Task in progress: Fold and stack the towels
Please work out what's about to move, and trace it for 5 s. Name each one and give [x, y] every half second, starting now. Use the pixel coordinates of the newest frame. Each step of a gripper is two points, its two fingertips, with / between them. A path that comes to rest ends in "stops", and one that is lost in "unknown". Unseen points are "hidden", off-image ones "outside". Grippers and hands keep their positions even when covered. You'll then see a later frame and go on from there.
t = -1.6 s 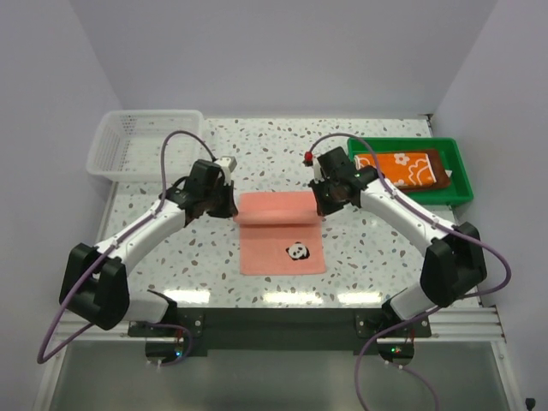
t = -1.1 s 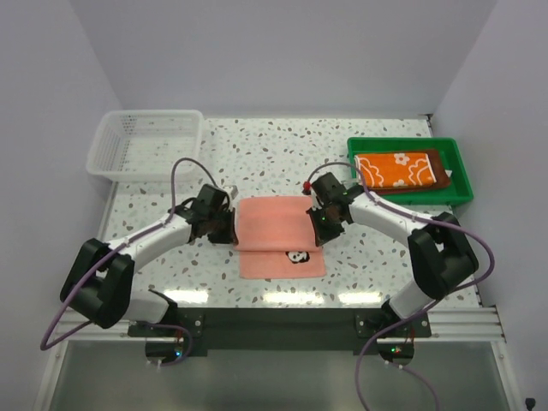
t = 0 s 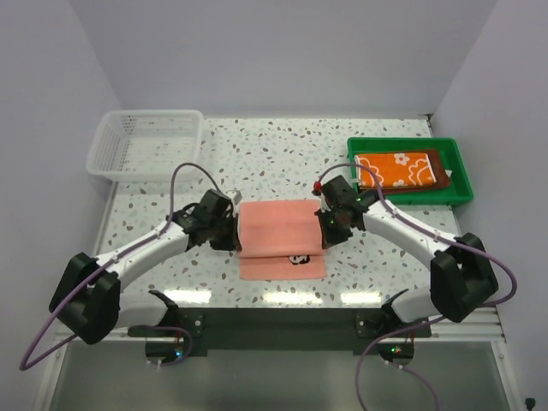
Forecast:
pink towel with panda print: [282, 240] [282, 241] [282, 241] [282, 243] [282, 244] [281, 244] [281, 244] [281, 238] [281, 231] [280, 222] [280, 217]
robot's left gripper: [239, 248]/[239, 248] [240, 258]/[240, 258] [239, 251]/[239, 251] [239, 250]/[239, 250] [236, 261]/[240, 262] [233, 272]/[247, 273] [243, 260]/[251, 261] [234, 267]/[247, 266] [252, 230]/[261, 230] [253, 198]/[264, 198] [229, 219]/[247, 216]
robot's right gripper: [325, 246]/[325, 246] [324, 256]/[324, 256] [324, 249]/[324, 249] [326, 252]/[326, 252] [324, 261]/[328, 261] [324, 279]/[329, 278] [312, 266]/[316, 264] [318, 268]/[326, 266] [307, 238]/[313, 237] [304, 205]/[309, 205] [317, 222]/[324, 222]

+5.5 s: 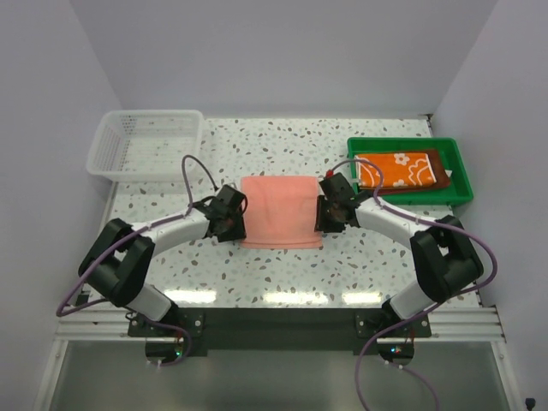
robot's left gripper: [234, 238]/[244, 236] [246, 232]/[249, 232] [248, 231]/[250, 231] [248, 232]/[250, 232] [248, 232]/[250, 232] [249, 233]/[251, 233] [249, 233]/[251, 233] [250, 233]/[252, 232] [248, 233]/[250, 233] [242, 227]/[244, 227] [241, 249]/[243, 249]
robot's right gripper: [316, 229]/[323, 230] [316, 232]/[323, 232] [317, 234]/[321, 234] [317, 233]/[319, 233] [313, 233]/[317, 233] [316, 236]/[321, 236] [314, 236]/[319, 237] [319, 238]/[320, 238] [318, 236]/[318, 236] [320, 225]/[320, 225] [323, 246]/[323, 246]

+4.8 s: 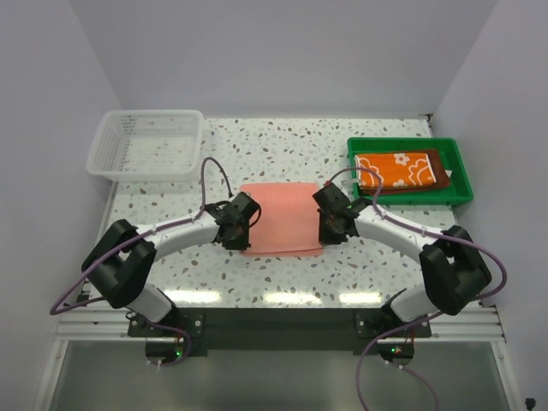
pink towel with panda print: [281, 219] [280, 222] [280, 225] [281, 226] [281, 227] [281, 233] stops
robot's left gripper: [241, 248]/[243, 248] [243, 240]/[245, 240] [239, 254]/[241, 254] [241, 256]/[243, 256] [238, 250]/[240, 250] [239, 264]/[241, 264] [225, 267]/[242, 268] [228, 201]/[241, 201] [242, 204]/[247, 204] [228, 186]/[247, 194] [243, 181]/[254, 193]
robot's right gripper: [323, 243]/[323, 243] [322, 241]/[322, 241] [324, 248]/[324, 248] [323, 254]/[323, 254] [323, 243]/[323, 243] [324, 265]/[324, 265] [322, 266]/[332, 265] [315, 206]/[316, 206] [311, 204]/[312, 204] [314, 197]/[321, 193] [314, 198]/[319, 193]

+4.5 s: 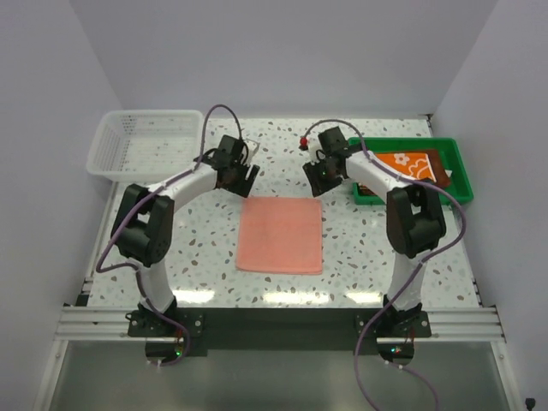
pink towel with panda print: [280, 236] [280, 236] [280, 236] [280, 236] [279, 229] [279, 224] [280, 233] [280, 235] [280, 237] stops
robot's left gripper: [228, 184]/[247, 193] [244, 182]/[254, 194] [247, 191]/[254, 200] [247, 197]/[251, 202] [250, 195]/[250, 195] [244, 182]/[244, 182] [243, 217]/[243, 217] [240, 225]/[240, 225] [238, 236]/[238, 236] [241, 243]/[241, 243] [240, 243]/[240, 243]
robot's right gripper: [314, 195]/[322, 191] [314, 199]/[319, 194] [313, 203]/[315, 200] [314, 202]/[314, 202] [314, 202]/[314, 202] [317, 183]/[317, 183] [320, 218]/[320, 218] [320, 228]/[320, 228] [319, 240]/[319, 240] [318, 246]/[319, 245] [319, 246]/[319, 246]

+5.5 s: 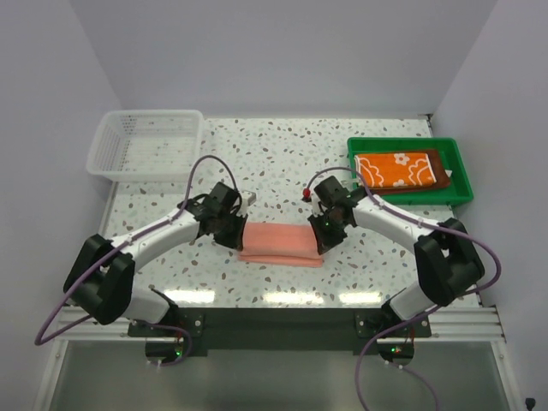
pink towel with panda print: [280, 244] [278, 245] [278, 245] [276, 244] [272, 245] [272, 244] [272, 243] [274, 243] [275, 242] [277, 237] [305, 201]
robot's left gripper: [241, 248]/[242, 248] [228, 242]/[247, 247] [243, 253]/[249, 253] [231, 252]/[244, 252] [275, 224]/[298, 231] [311, 255]/[322, 264] [309, 259]/[310, 260] [306, 253]/[306, 253] [311, 250]/[311, 250] [299, 242]/[321, 256] [233, 196]/[263, 201]
robot's right gripper: [320, 252]/[321, 252] [313, 253]/[321, 250] [308, 263]/[313, 262] [316, 250]/[334, 248] [355, 230]/[383, 239] [352, 235]/[379, 245] [347, 236]/[372, 247] [321, 231]/[339, 245] [294, 230]/[309, 243] [302, 235]/[302, 235] [325, 193]/[325, 193]

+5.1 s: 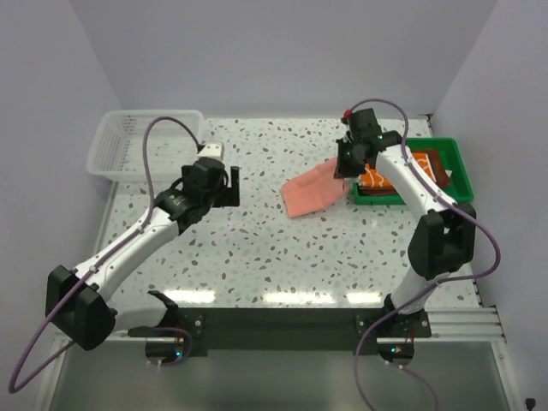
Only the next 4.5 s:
pink towel with panda print: [316, 188] [364, 162] [377, 160] [383, 164] [388, 169] [391, 170] stops
robot's left gripper: [204, 191]/[235, 193] [194, 209]/[224, 211] [195, 212]/[225, 214] [196, 213]/[225, 216] [196, 213]/[225, 216] [195, 213]/[225, 216] [195, 213]/[224, 216] [194, 211]/[223, 213] [193, 208]/[223, 210] [154, 181]/[189, 174]
robot's right gripper: [337, 176]/[337, 176] [383, 143]/[383, 143] [403, 144]/[403, 144] [408, 156]/[408, 156] [418, 162]/[418, 162] [422, 158]/[423, 157] [419, 157]/[440, 159] [363, 158]/[363, 158] [354, 160]/[357, 161] [398, 146]/[434, 156]

